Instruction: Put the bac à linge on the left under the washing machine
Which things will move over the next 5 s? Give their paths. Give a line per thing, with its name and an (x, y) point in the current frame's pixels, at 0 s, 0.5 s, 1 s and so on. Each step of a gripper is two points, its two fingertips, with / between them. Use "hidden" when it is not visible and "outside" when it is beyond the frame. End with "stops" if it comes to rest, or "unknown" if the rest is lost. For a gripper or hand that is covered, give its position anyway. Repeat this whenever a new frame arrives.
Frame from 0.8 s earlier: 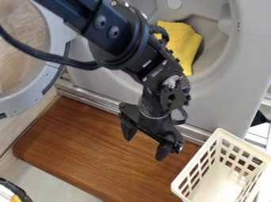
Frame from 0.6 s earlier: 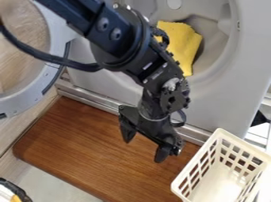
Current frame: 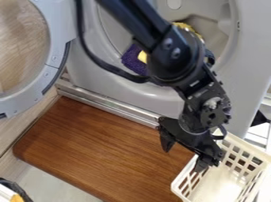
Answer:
white plastic laundry basket: (224, 175) (225, 176) (230, 176) (235, 177) (178, 166) (121, 149) (95, 138) (87, 130) (89, 123) stops
black robot gripper: (166, 152)/(197, 172) (175, 163)/(202, 181) (186, 164)/(204, 176) (197, 164)/(206, 170) (144, 156)/(150, 161) (91, 142)/(97, 146) (68, 132)/(73, 136) (62, 126)/(66, 130) (64, 121)/(69, 125) (63, 113)/(80, 124) (63, 106)/(87, 121)

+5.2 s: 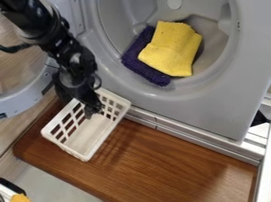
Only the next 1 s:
black robot gripper: (63, 104)/(88, 118) (72, 95)/(98, 112) (109, 112)/(138, 130)

